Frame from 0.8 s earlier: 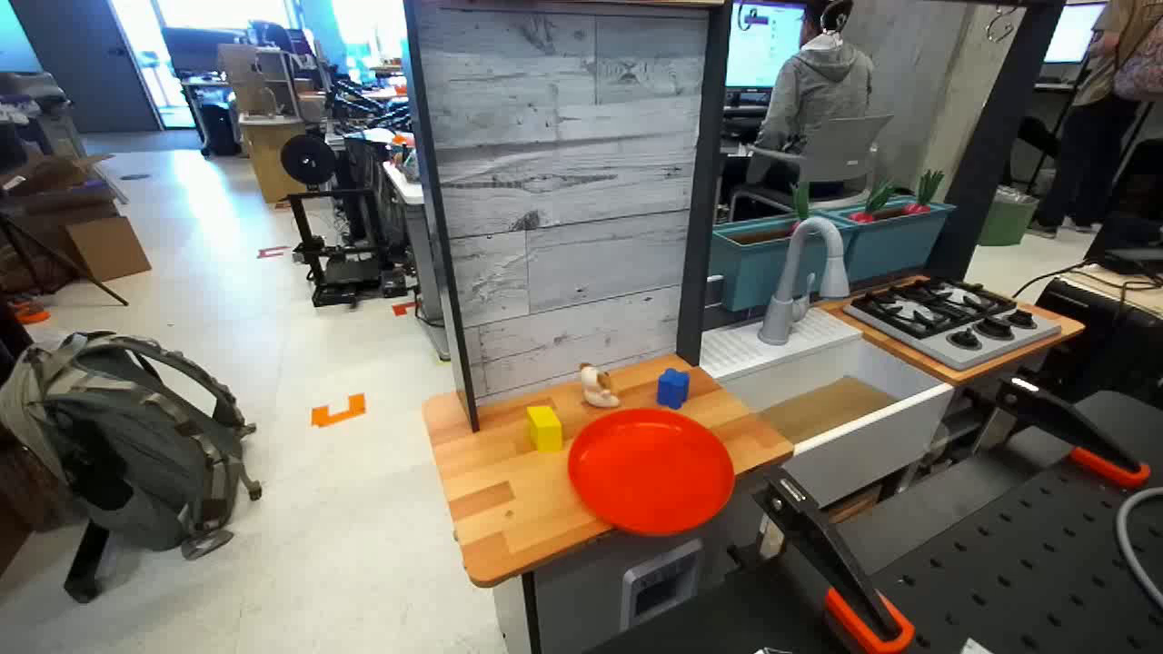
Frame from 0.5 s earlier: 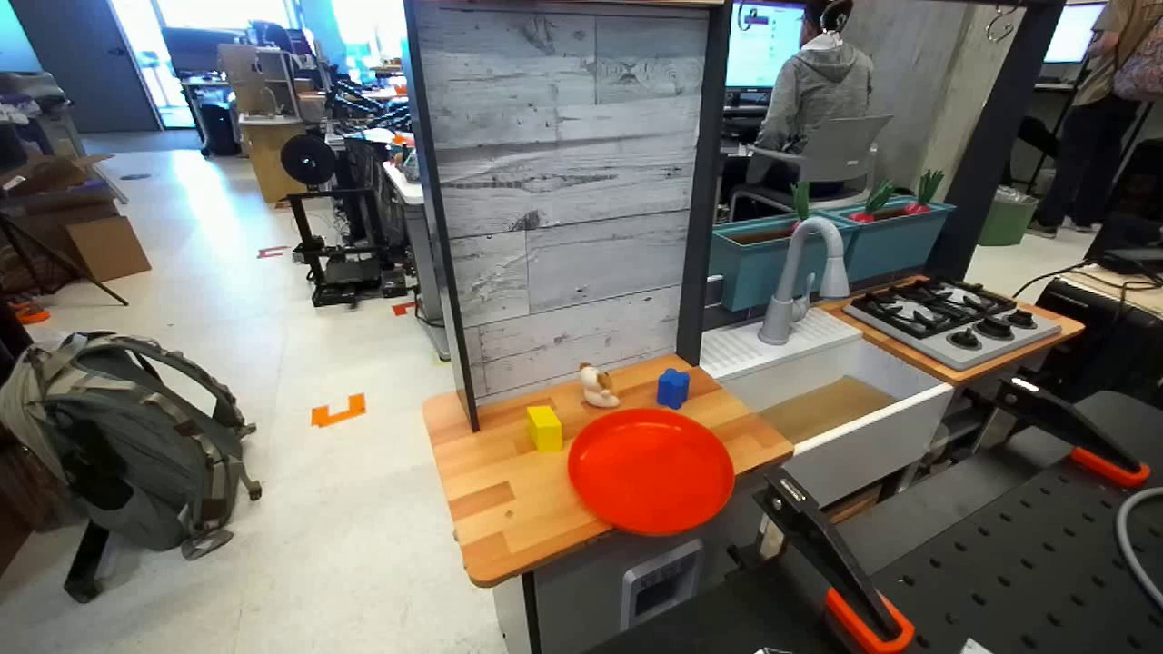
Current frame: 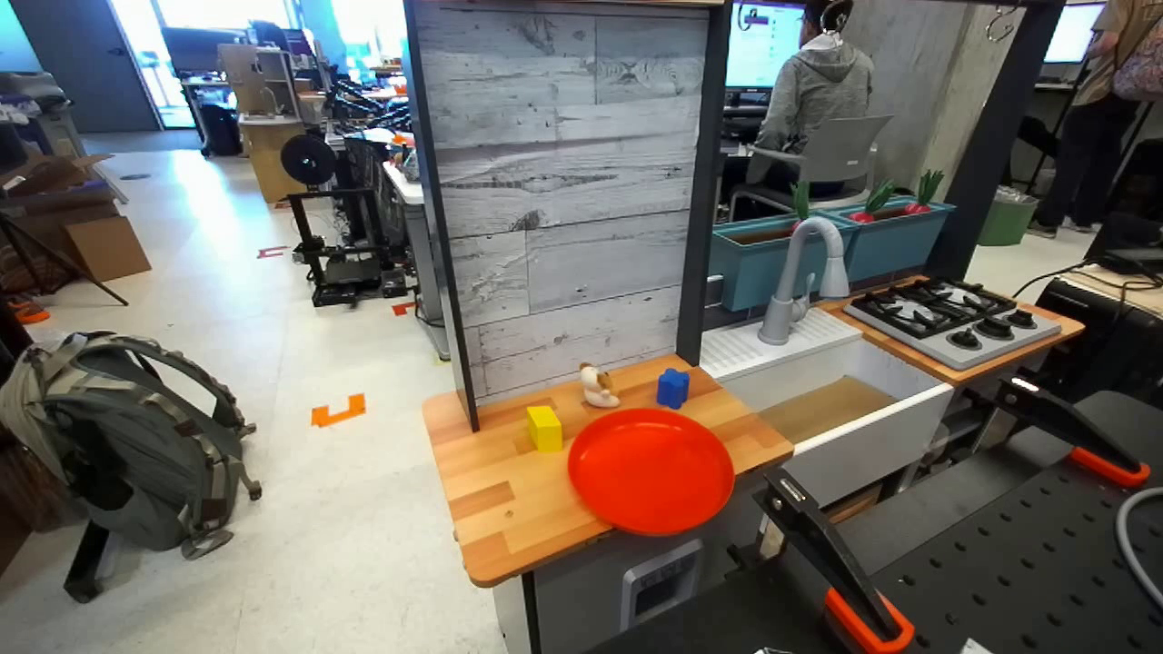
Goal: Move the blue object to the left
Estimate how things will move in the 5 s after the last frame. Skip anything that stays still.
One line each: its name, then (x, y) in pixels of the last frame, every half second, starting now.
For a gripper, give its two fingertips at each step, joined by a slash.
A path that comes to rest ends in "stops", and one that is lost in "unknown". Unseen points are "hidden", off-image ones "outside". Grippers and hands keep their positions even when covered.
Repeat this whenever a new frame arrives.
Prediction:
gripper: outside outside outside outside (854, 191)/(769, 192) (760, 290)/(688, 286) (735, 350)/(672, 346) (712, 375)/(654, 373) (692, 374)/(667, 374) (691, 369)/(681, 369) (706, 371)/(662, 373)

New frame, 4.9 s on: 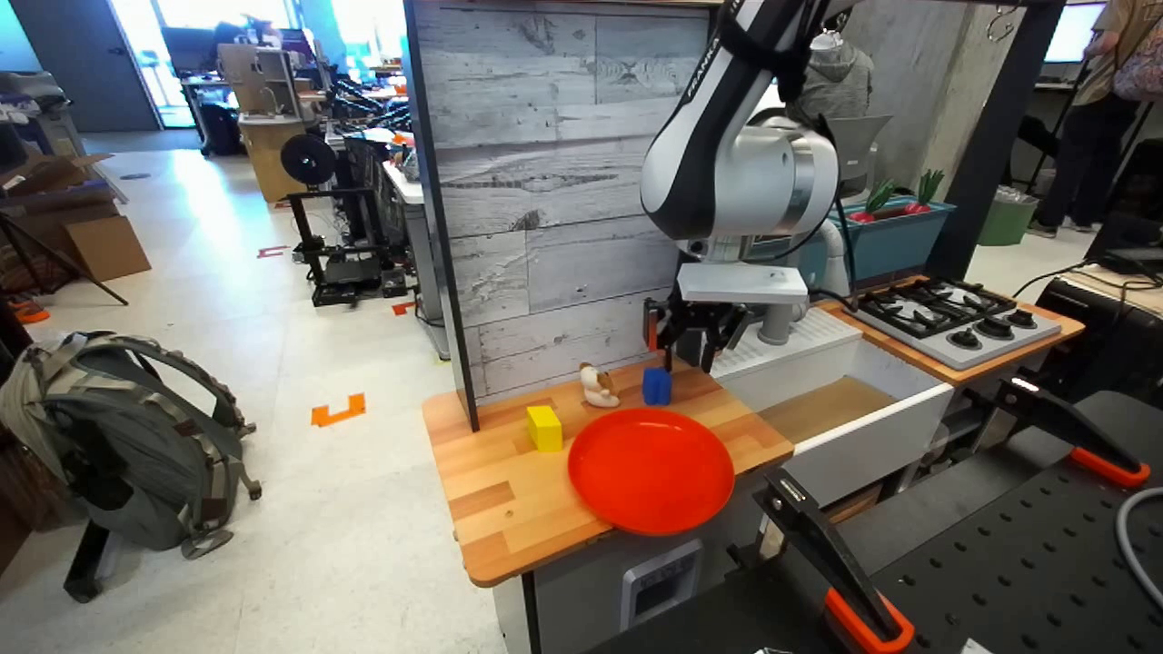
blue block: (658, 387) (650, 388) (645, 389) (645, 389) (647, 389) (646, 389) (620, 386) (589, 391) (571, 408) (552, 425) (551, 440)
white and brown toy dog: (596, 387) (596, 387) (596, 387) (596, 387) (596, 387) (596, 387) (586, 397) (576, 407) stops
gripper: (703, 371)/(668, 372) (705, 375)/(645, 377) (689, 377)/(629, 379) (686, 375)/(626, 377) (670, 383)/(629, 384) (659, 387)/(633, 388) (635, 383)/(608, 384) (586, 385)/(555, 388) (565, 400)/(532, 404) (562, 421)/(529, 427) (566, 428)/(534, 435)

